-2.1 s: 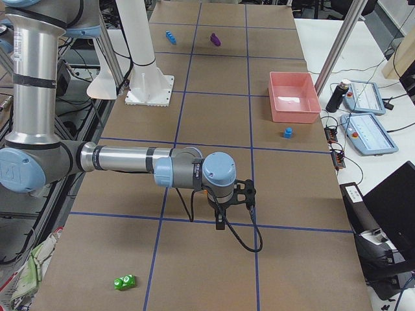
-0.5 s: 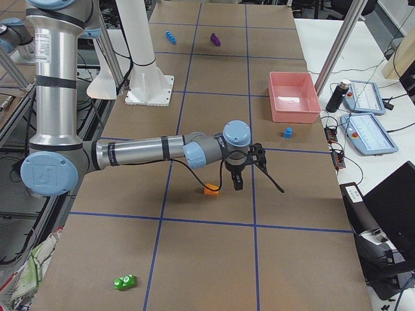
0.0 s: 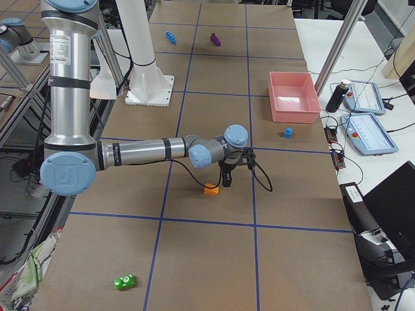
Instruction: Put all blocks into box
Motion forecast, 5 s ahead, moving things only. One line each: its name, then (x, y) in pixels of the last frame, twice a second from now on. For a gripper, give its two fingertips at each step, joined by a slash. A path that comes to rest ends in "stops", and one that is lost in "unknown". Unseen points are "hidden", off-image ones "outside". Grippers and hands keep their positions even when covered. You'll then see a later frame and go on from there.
orange block: (211, 189) (211, 189) (211, 189) (212, 188) (220, 177) (234, 158) (248, 136) (260, 112) (276, 87) (283, 81) (291, 75)
robot's left gripper: outside outside outside outside outside/(236, 3) (232, 11)/(225, 15) (225, 23)/(217, 27) (221, 31)/(212, 34) (220, 36)/(211, 39) (219, 37)/(210, 40) (217, 39)/(209, 41)
robot's right gripper: (223, 167)/(224, 185) (215, 177)/(215, 195) (211, 180)/(211, 196) (209, 186)/(209, 193) (217, 174)/(217, 181) (233, 154)/(233, 161) (244, 136)/(246, 143) (257, 109)/(260, 115) (274, 85)/(278, 91) (288, 72)/(291, 77) (293, 66)/(296, 72)

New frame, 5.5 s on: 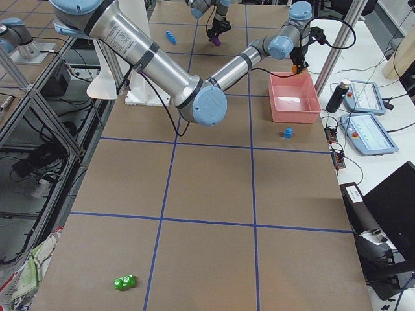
orange block: (298, 69) (294, 77) (289, 85) (285, 93) (283, 98) (282, 103) (280, 106) (280, 106) hidden hidden hidden
purple block: (215, 40) (214, 37) (214, 34) (213, 32) (227, 28) (241, 24) (257, 23) (278, 33) (288, 43) (293, 50) (295, 53)
robot's left gripper: (216, 41)/(209, 43) (214, 42)/(211, 43) (213, 40)/(209, 41) (212, 35)/(209, 35) (222, 28)/(218, 29) (236, 23)/(234, 24) (254, 26)/(253, 27) (277, 37)/(277, 38) (286, 47)/(286, 48) (290, 53)/(290, 55) (294, 57)/(295, 59)
robot's right gripper: (296, 69)/(299, 74) (292, 79)/(295, 83) (286, 88)/(289, 92) (283, 93)/(286, 97) (290, 85)/(296, 94) (290, 83)/(297, 95) (284, 99)/(289, 113) (288, 113)/(293, 126) (293, 119)/(299, 131) (288, 127)/(294, 139) (285, 130)/(291, 141)

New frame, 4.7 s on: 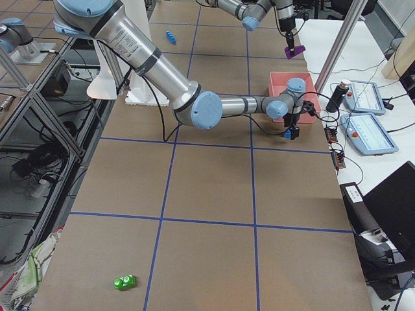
purple block: (294, 52) (295, 54) (296, 57) (293, 63) (288, 76) (281, 94) stops
small blue block: (287, 133) (288, 134) (290, 134) (302, 119) (313, 104) (311, 93) (305, 89) (300, 94) (294, 102) (290, 108) (290, 108)
robot's left gripper: (292, 55)/(292, 57) (294, 57)/(295, 59) (294, 59)/(294, 61) (292, 65)/(293, 68) (288, 73)/(289, 76) (286, 67)/(289, 74) (273, 52)/(273, 60) (250, 36)/(246, 45) (230, 28)/(225, 36) (213, 27)/(206, 34) (199, 31)/(191, 36)
robot's right gripper: (286, 128)/(292, 139) (286, 132)/(290, 140) (289, 134)/(292, 138) (304, 122)/(306, 127) (313, 100)/(315, 106) (311, 87)/(313, 92) (304, 86)/(306, 91) (298, 93)/(301, 97) (295, 94)/(297, 98) (291, 86)/(296, 97) (271, 96)/(275, 108)

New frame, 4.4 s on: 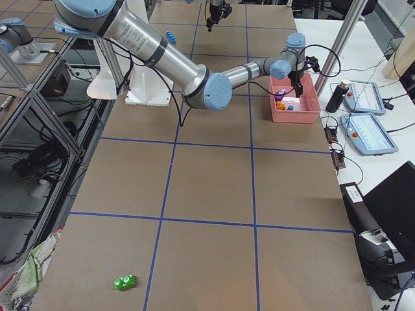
robot's left gripper: (216, 27)/(210, 34) (202, 30)/(194, 36) (191, 32)/(182, 37) (180, 33)/(171, 37) (174, 35)/(165, 39) (174, 35)/(166, 40) (175, 36)/(166, 40) (174, 37)/(165, 41) (174, 39)/(166, 43) (171, 40)/(168, 42) (170, 37)/(167, 39)
robot's right gripper: (293, 88)/(297, 98) (278, 92)/(282, 103) (250, 113)/(255, 124) (228, 136)/(234, 148) (212, 156)/(217, 170) (198, 169)/(203, 185) (192, 175)/(198, 192) (188, 179)/(193, 197) (184, 183)/(189, 201) stops

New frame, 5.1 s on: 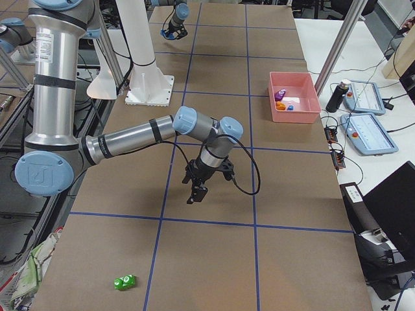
long blue block: (169, 34) (175, 32) (182, 30) (187, 29) (192, 30) (196, 31) (201, 33) (206, 34) (213, 36) (225, 40) (238, 44)
green block: (124, 282) (124, 282) (124, 282) (124, 282) (124, 282) (124, 282) (124, 283) (124, 284) (126, 286) (134, 291) (145, 291)
robot's left gripper: (170, 37)/(167, 38) (174, 32)/(171, 34) (184, 30)/(182, 33) (190, 29)/(188, 32) (193, 29)/(191, 32) (199, 32)/(197, 34) (201, 33)/(199, 36) (205, 35)/(203, 37) (215, 35)/(213, 38) (223, 38)/(222, 41) (240, 44)/(240, 46)
robot's right gripper: (184, 184)/(188, 203) (178, 190)/(182, 210) (167, 214)/(169, 235) (154, 247)/(157, 271) (139, 260)/(141, 285) (127, 263)/(127, 288) (126, 266)/(125, 288) (126, 275)/(125, 293) (124, 280)/(124, 290) (132, 283)/(131, 293) (146, 288)/(146, 299)

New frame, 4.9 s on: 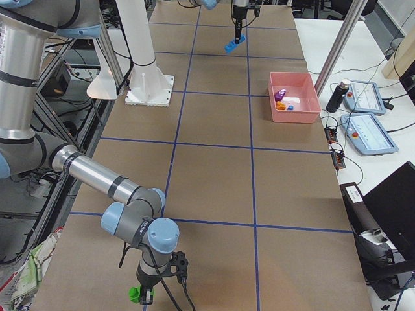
long blue block: (235, 43) (260, 49) (285, 56) (295, 69) (291, 88) (290, 97) (289, 99) (289, 101) (289, 102) (289, 102) hidden
green block: (141, 294) (174, 275) (207, 257) (237, 228) (265, 191) (281, 157) (289, 127) (297, 97) (297, 86) (291, 89) hidden
robot's left gripper: (237, 43)/(237, 45) (262, 44)/(263, 46) (292, 51)/(294, 52) (293, 66)/(295, 67) (287, 71)/(291, 75) (285, 59)/(291, 65) (277, 41)/(280, 49) (260, 31)/(260, 40) (250, 23)/(248, 31) (245, 11)/(242, 20) (243, 5)/(240, 14)
robot's right gripper: (143, 289)/(142, 299) (174, 274)/(175, 285) (207, 254)/(210, 264) (243, 223)/(245, 233) (267, 186)/(270, 195) (285, 143)/(287, 151) (289, 98)/(291, 104) (298, 83)/(300, 88) (295, 88)/(298, 93) (292, 87)/(294, 92) (297, 83)/(302, 96)

